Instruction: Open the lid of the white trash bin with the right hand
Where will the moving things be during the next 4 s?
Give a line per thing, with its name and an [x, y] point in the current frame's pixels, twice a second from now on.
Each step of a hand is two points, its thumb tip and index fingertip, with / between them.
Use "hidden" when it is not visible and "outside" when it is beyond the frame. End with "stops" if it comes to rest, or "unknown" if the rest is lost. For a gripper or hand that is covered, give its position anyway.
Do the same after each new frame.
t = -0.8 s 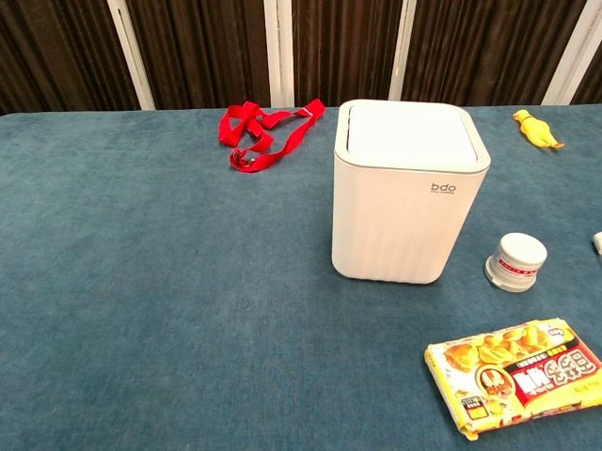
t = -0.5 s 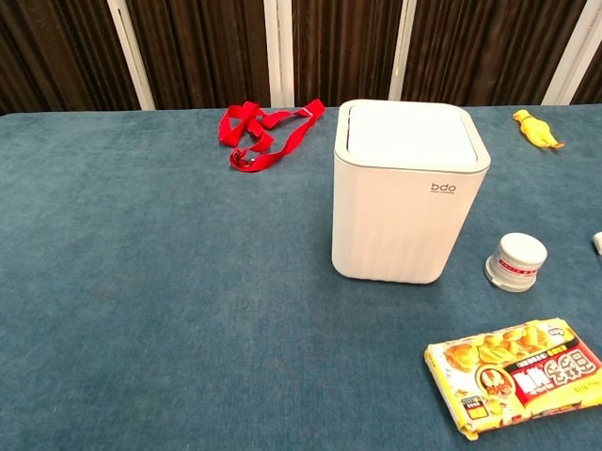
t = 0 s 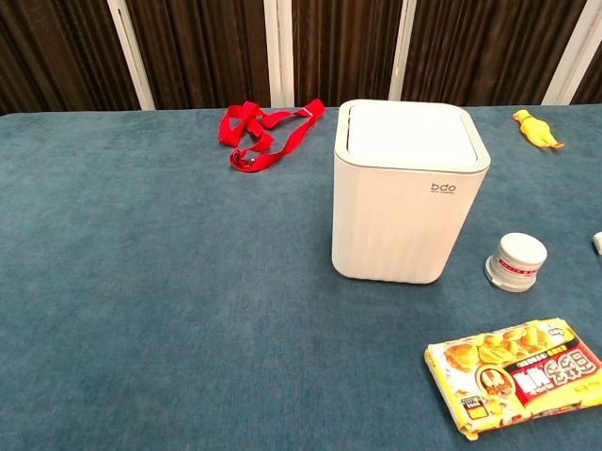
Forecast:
white trash bin lid: [410, 133] [410, 133] [410, 133] [410, 133] [410, 133] [410, 133] [410, 134] [411, 135] [411, 89]
right robot hand: outside outside outside [583, 158]/[459, 78] [564, 169]/[450, 116] [556, 182]/[443, 139] [554, 191]/[440, 151] [555, 195]/[442, 156] [592, 139]/[502, 67]

